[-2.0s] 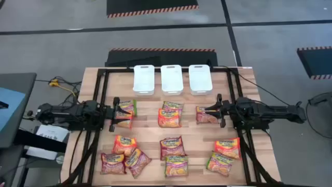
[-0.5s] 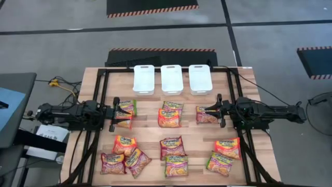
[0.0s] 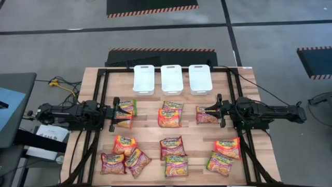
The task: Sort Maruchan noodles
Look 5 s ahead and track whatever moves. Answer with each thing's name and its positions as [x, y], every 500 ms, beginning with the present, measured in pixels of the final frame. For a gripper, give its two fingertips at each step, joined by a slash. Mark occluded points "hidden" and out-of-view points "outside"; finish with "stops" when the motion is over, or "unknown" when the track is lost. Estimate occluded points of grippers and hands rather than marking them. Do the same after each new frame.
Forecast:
robot's left gripper: [131, 115]/[130, 120] [131, 115]/[130, 120] [131, 115]/[130, 120] [131, 114]/[130, 118] [131, 111]/[131, 115] [128, 100]/[129, 105] [128, 100]/[129, 105] [129, 102]/[130, 106] stops
robot's right gripper: [205, 113]/[205, 109] [205, 112]/[205, 109] [205, 111]/[205, 108] [205, 108]/[205, 104] [210, 102]/[210, 97] [221, 93]/[222, 83] [196, 90]/[198, 80] [183, 94]/[183, 86] [174, 104]/[173, 97] [169, 112]/[168, 105] [165, 116]/[164, 109]

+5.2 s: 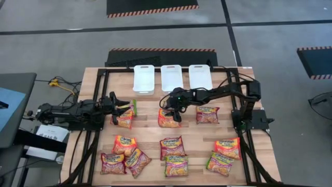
orange noodle packet: [170, 118] [170, 118] [170, 118] [170, 117] [168, 110] [174, 92] [186, 82] [198, 72] stops
robot's right gripper: [165, 115]/[165, 108] [167, 115]/[167, 109] [168, 115]/[168, 110] [168, 112]/[168, 112] [165, 109]/[165, 109] [175, 89]/[175, 89] [196, 64]/[196, 63] [198, 66]/[198, 66] [194, 67]/[194, 67] [197, 67]/[197, 66] [197, 67]/[197, 66]

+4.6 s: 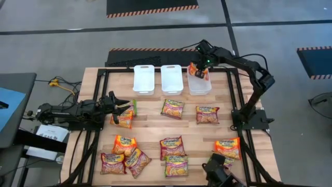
robot's left gripper: [130, 102]/[131, 106] [130, 102]/[131, 106] [130, 102]/[131, 106] [130, 102]/[130, 106] [121, 98]/[121, 103] [107, 91]/[108, 99] [120, 92]/[120, 97] [130, 113]/[130, 117] [131, 130]/[131, 133] [129, 144]/[130, 148] [131, 149]/[133, 153]
robot's right gripper: [197, 67]/[197, 66] [197, 67]/[197, 65] [197, 69]/[198, 64] [195, 67]/[197, 62] [191, 71]/[193, 65] [187, 79]/[188, 73] [183, 89]/[185, 82] [183, 97]/[185, 91] [181, 109]/[183, 103] [178, 114]/[180, 108] [178, 117]/[180, 111]

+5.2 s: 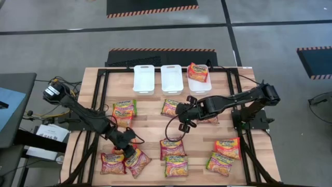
maroon noodle packet: [137, 162] [137, 163] [139, 164] [140, 164] [143, 161] [146, 149] [150, 136] [154, 125] [158, 118] [161, 112] [160, 110]
robot's left gripper: [130, 151]/[133, 154] [131, 155]/[133, 158] [134, 157]/[136, 160] [137, 158]/[137, 158] [143, 157]/[143, 157] [144, 145]/[144, 145] [147, 133]/[147, 133] [150, 124]/[150, 124] [154, 116]/[154, 116] [157, 109]/[157, 109] [158, 105]/[158, 105]
robot's right gripper: [178, 117]/[180, 111] [178, 117]/[180, 111] [178, 117]/[180, 111] [178, 117]/[180, 111] [178, 112]/[180, 106] [178, 113]/[180, 107] [173, 116]/[174, 108] [167, 117]/[166, 109] [164, 111]/[163, 103] [163, 111]/[163, 103] [161, 109]/[161, 106]

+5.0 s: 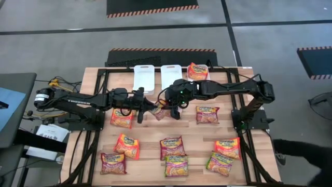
maroon noodle packet: [160, 110] [162, 104] [169, 82] [176, 60] [170, 65] [168, 68] [168, 69] [169, 69] [170, 71] stops
robot's left gripper: [158, 105]/[158, 105] [157, 97]/[158, 100] [149, 86]/[150, 91] [147, 89]/[148, 93] [147, 87]/[148, 91] [146, 87]/[147, 92] [146, 87]/[147, 92] [146, 89]/[147, 93] [146, 89]/[147, 93] [145, 90]/[146, 94] [146, 95]/[147, 99]
robot's right gripper: [161, 109]/[161, 106] [162, 102]/[162, 101] [171, 80]/[171, 78] [179, 60]/[179, 59] [173, 65]/[173, 64] [170, 68]/[171, 67] [170, 68]/[172, 65] [172, 67]/[176, 62] [173, 69]/[176, 65] [175, 69]/[178, 64] [175, 72]/[178, 67]

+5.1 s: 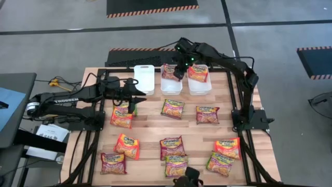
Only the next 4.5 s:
robot's left gripper: [146, 95]/[147, 99] [145, 101]/[145, 104] [148, 110]/[147, 114] [155, 122]/[154, 127] [159, 141]/[157, 146] [164, 151]/[163, 156] [168, 153]/[168, 158] [168, 151]/[169, 156] [168, 151]/[169, 157] [170, 156]/[171, 161]
robot's right gripper: [174, 72]/[177, 67] [181, 82]/[183, 76] [188, 84]/[191, 77] [192, 99]/[195, 91] [192, 114]/[194, 106] [187, 126]/[190, 117] [184, 134]/[187, 125] stops

